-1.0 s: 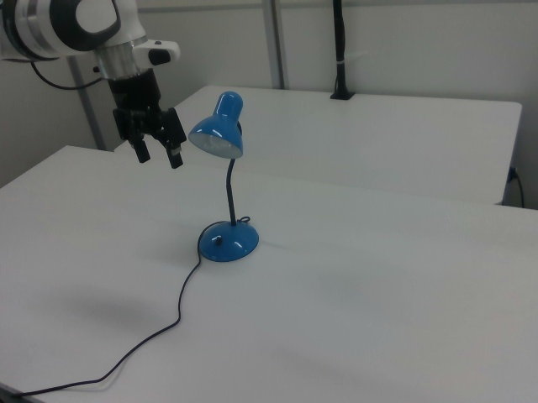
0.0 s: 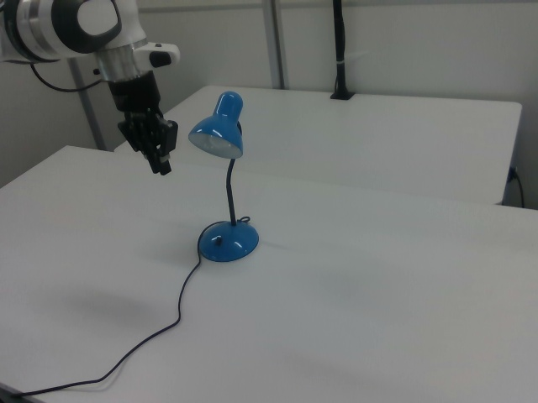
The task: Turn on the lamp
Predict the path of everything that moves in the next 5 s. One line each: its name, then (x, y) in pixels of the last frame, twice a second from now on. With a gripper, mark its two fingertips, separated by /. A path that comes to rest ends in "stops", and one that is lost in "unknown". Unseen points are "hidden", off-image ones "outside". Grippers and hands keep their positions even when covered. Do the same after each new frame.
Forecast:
gripper: (168, 173)/(159, 172) (169, 187)/(169, 187) (179, 236)/(179, 236) (192, 252)/(192, 252) (201, 243)/(201, 243) (212, 236)/(211, 236) (219, 235)/(219, 235) (221, 236)/(220, 236) (221, 236)/(221, 236) (210, 250)/(210, 249) (181, 237)/(179, 237)

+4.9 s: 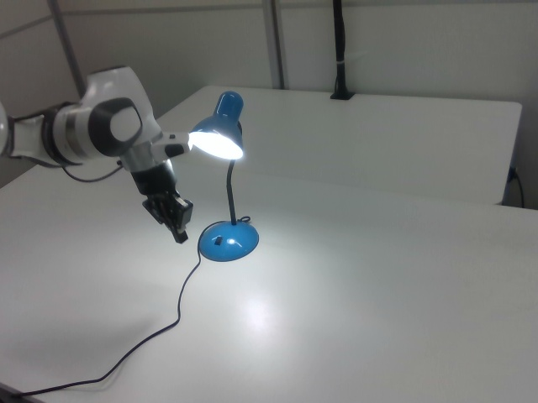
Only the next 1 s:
gripper: (184, 241)/(182, 240) (169, 186)/(157, 182) (176, 172)/(147, 164)

